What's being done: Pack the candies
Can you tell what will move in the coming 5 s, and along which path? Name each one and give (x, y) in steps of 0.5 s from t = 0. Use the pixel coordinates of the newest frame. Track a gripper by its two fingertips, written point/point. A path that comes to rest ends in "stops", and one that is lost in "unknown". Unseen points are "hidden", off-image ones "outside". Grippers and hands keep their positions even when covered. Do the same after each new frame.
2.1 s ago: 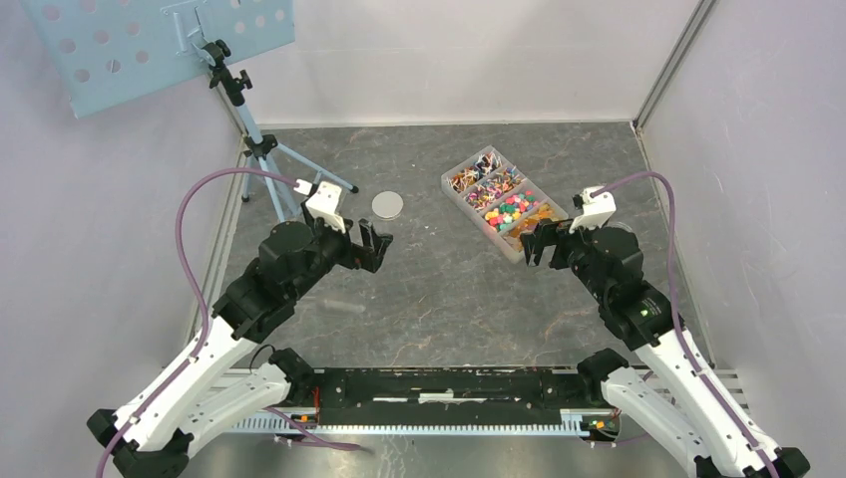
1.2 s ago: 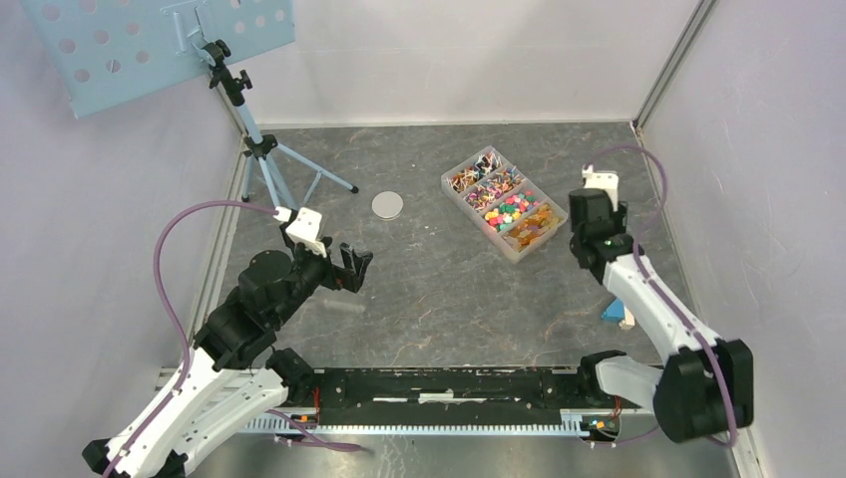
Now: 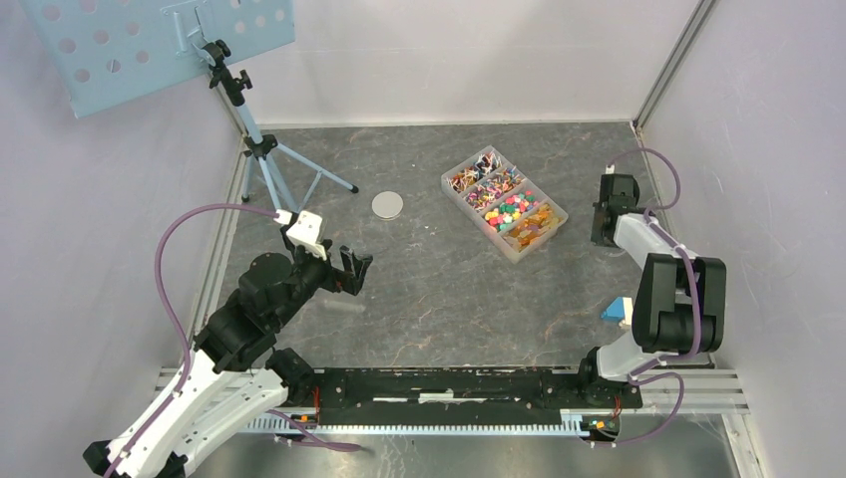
clear round jar: (611, 238) (589, 261) (555, 276) (514, 281) (494, 281) stops
clear plastic scoop: (330, 304) (330, 304) (330, 304) (330, 304) (330, 304) (330, 304) (330, 304) (330, 304) (330, 306) (328, 299) (333, 278)
robot's left gripper: (334, 240)/(370, 254) (334, 240)/(370, 254) (335, 240)/(372, 254) (335, 240)/(372, 254) (335, 240)/(372, 252) (324, 251)/(363, 247) (289, 301)/(307, 273) (291, 314)/(298, 290) (296, 317)/(300, 300) (294, 309)/(295, 301) (296, 267)/(298, 259)
robot's right gripper: (608, 243)/(612, 243) (582, 263)/(585, 263) (539, 274)/(541, 274) (497, 278)/(499, 278) (473, 271)/(478, 271) (471, 258)/(503, 247) (486, 256)/(518, 241) (491, 258)/(524, 241) (492, 261)/(525, 244) (494, 261)/(527, 243) (468, 266)/(492, 248)

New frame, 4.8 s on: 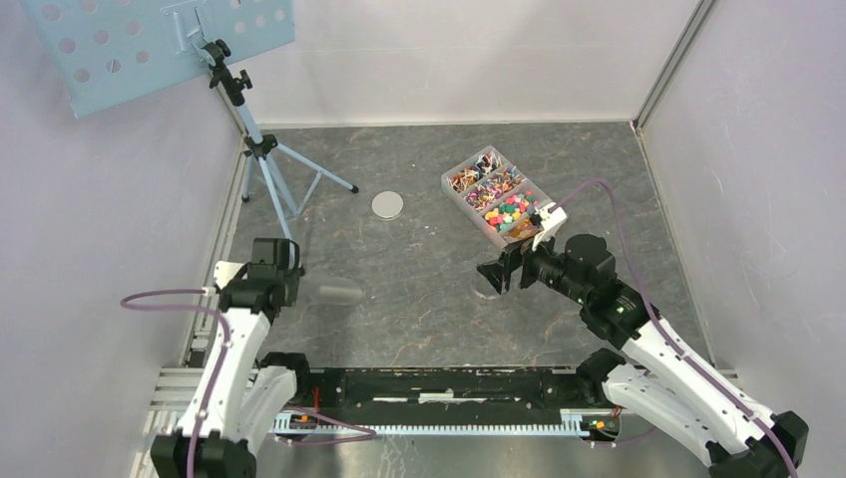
clear plastic scoop: (325, 289) (347, 256) (374, 252) (402, 282) (414, 284) (416, 282) (415, 280) (418, 291) (425, 303) stops
robot's left gripper: (290, 287)/(291, 279) (334, 240)/(336, 235) (374, 235)/(374, 236) (412, 261)/(411, 265) (424, 265)/(423, 270) (424, 264)/(424, 269) (423, 262)/(423, 267) (409, 245)/(419, 267) (412, 270)/(420, 296) (418, 287)/(421, 298) (411, 281)/(414, 288)
robot's right gripper: (478, 266)/(506, 247) (455, 265)/(465, 254) (431, 274)/(439, 254) (420, 283)/(420, 256) (414, 280)/(415, 266) (414, 280)/(415, 268) (414, 281)/(415, 274) (420, 289)/(420, 281) (438, 317)/(436, 308) (437, 317)/(435, 309) (440, 318)/(439, 284)

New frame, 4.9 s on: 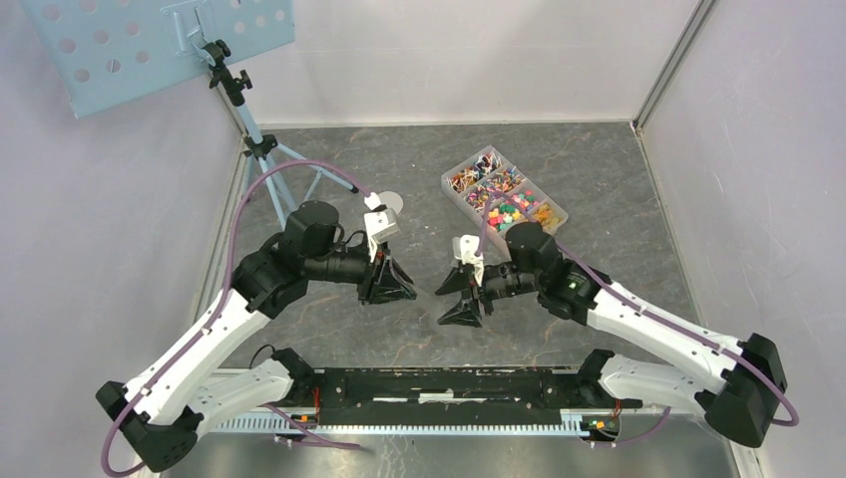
clear plastic scoop: (426, 302) (434, 285) (433, 283) (430, 284) (426, 285) (425, 284) (425, 288) (426, 282) (426, 272) (426, 262) (437, 224)
robot's left gripper: (414, 285)/(416, 293) (406, 269)/(410, 276) (410, 267)/(414, 274) (410, 270)/(413, 277) (415, 271)/(418, 279) (415, 262)/(421, 287) (416, 268)/(421, 299) (420, 282)/(421, 293) (419, 278)/(420, 287) (404, 257)/(408, 266) (416, 221)/(423, 227)
robot's right gripper: (438, 319)/(437, 293) (447, 306)/(451, 269) (441, 291)/(444, 277) (453, 307)/(455, 288) (458, 305)/(458, 305) (455, 308)/(455, 308) (451, 313)/(451, 313) (449, 312)/(449, 312) (448, 309)/(448, 306) (474, 283)/(495, 246) (509, 257)/(543, 242)

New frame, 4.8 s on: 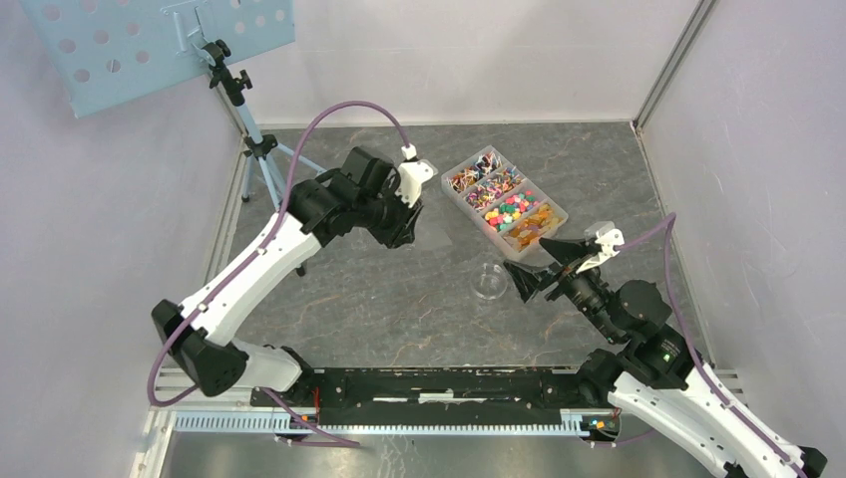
clear plastic scoop: (426, 230) (459, 213) (478, 208) (484, 210) (489, 211) (496, 211) (500, 210) (497, 210) (492, 211) (486, 214) (476, 213)
portion of colorful star candies: (509, 213) (509, 213) (509, 213) (509, 213) (510, 211) (512, 208) (514, 206) (512, 205) (507, 206) (499, 209) (487, 208)
robot's left gripper: (407, 232)/(413, 238) (446, 200)/(453, 206) (460, 202)/(467, 208) (468, 203)/(474, 208) (475, 204)/(482, 209) (472, 218)/(479, 224) (472, 219)/(479, 225) (468, 224)/(474, 230) (464, 231)/(470, 236) (459, 233)/(465, 239) (449, 225)/(456, 232)
robot's right gripper: (505, 259)/(537, 239) (529, 255)/(564, 247) (533, 256)/(571, 249) (535, 256)/(572, 250) (535, 256)/(572, 249) (526, 244)/(567, 239) (549, 211)/(591, 214) (553, 210)/(589, 212) (549, 210)/(584, 211) (547, 210)/(582, 211) (537, 222)/(575, 218)

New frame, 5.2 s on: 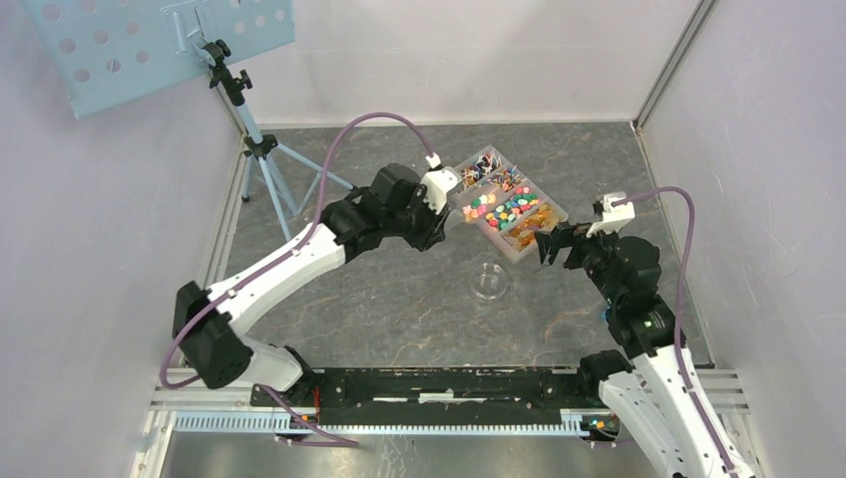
clear plastic scoop: (469, 211) (451, 236) (455, 256) (460, 277) (462, 282) (467, 280) (468, 278) (469, 275) (473, 267) stops
portion of colorful star candies: (480, 206) (463, 231) (466, 253) (469, 275) (469, 284) (483, 282) (492, 284) stops
robot's left gripper: (437, 230)/(444, 237) (417, 253)/(423, 261) (420, 280)/(426, 287) (425, 288)/(431, 296) (426, 293)/(432, 300) (427, 292)/(433, 299) (427, 293)/(433, 300) (429, 285)/(436, 292) (439, 279)/(445, 286) stops
robot's right gripper: (537, 231)/(575, 225) (540, 237)/(579, 230) (535, 245)/(572, 236) (528, 253)/(559, 245) (522, 259)/(548, 251) (522, 260)/(546, 252) (522, 261)/(545, 253) (521, 259)/(537, 253) (503, 248)/(511, 243) (477, 273)/(490, 239) (461, 285)/(471, 250)

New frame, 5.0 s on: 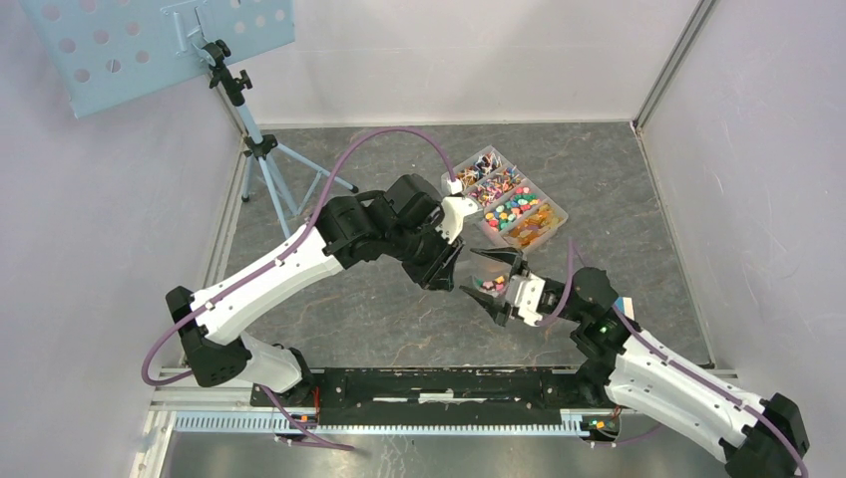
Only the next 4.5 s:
clear plastic scoop: (476, 265) (472, 264) (458, 258) (460, 256) (464, 254) (470, 243) (485, 219) (494, 217) (499, 216) (502, 213)
robot's left gripper: (446, 280)/(452, 287) (442, 279)/(449, 286) (428, 252)/(441, 266) (429, 244)/(445, 260) (444, 250)/(451, 258) (443, 243)/(450, 250) (466, 209)/(474, 216) (475, 204)/(482, 210) (481, 202)/(487, 209) (484, 205)/(490, 212)
robot's right gripper: (460, 285)/(469, 250) (454, 269)/(460, 254) (454, 262)/(462, 247) (451, 260)/(460, 247) (450, 260)/(459, 247) (460, 274)/(486, 238) (489, 282)/(517, 260) (519, 273)/(551, 257) (520, 274)/(551, 258) (520, 262)/(556, 252)

